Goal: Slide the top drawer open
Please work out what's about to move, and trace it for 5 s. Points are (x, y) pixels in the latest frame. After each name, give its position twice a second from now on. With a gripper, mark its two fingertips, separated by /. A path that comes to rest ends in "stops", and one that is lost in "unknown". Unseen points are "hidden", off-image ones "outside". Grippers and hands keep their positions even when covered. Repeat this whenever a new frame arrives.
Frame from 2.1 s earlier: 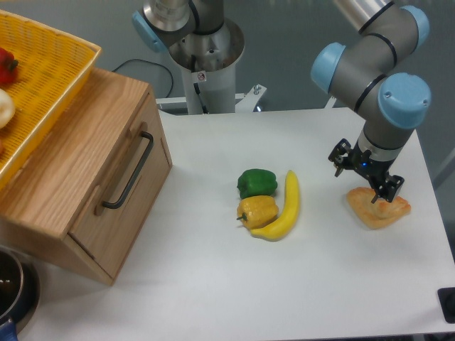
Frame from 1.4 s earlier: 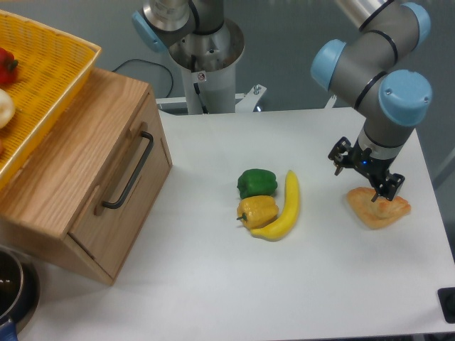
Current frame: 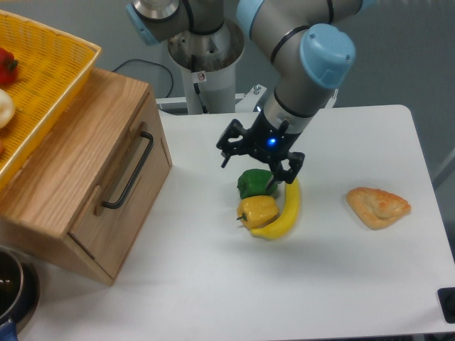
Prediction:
gripper: (266, 187)/(225, 167) (226, 184)/(185, 166) (201, 184)/(159, 167) (179, 185)/(136, 168) (171, 187)/(129, 170) (172, 187)/(129, 171) (171, 187)/(129, 170) (167, 187)/(126, 170) (167, 187)/(126, 171) (173, 189)/(132, 173) (179, 190)/(137, 174)

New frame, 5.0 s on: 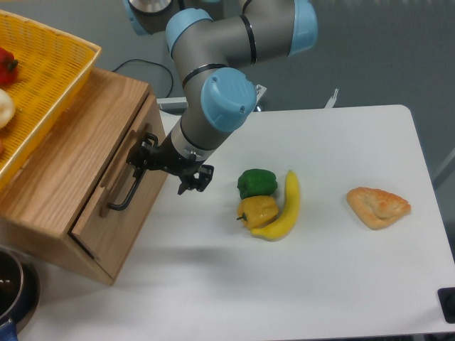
wooden drawer with black handle: (77, 168) (84, 170) (93, 173) (101, 176) (111, 179) (121, 182) (131, 186) (141, 189) (146, 191) (151, 193) (152, 194)
gripper: (179, 190)/(137, 174) (187, 192)/(146, 177) (193, 195)/(151, 180) (201, 198)/(160, 184) (209, 199)/(168, 186) (221, 198)/(180, 186) (234, 198)/(193, 187) (244, 197)/(203, 185) (248, 195)/(208, 184) (254, 194)/(214, 184) (258, 194)/(217, 184)

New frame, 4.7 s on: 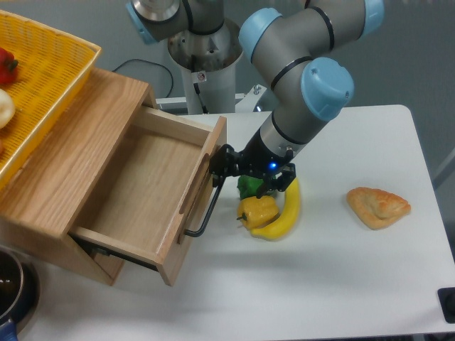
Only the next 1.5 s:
gripper: (256, 194)/(216, 184) (253, 192)/(211, 181) (255, 188)/(211, 176) (298, 205)/(252, 195)

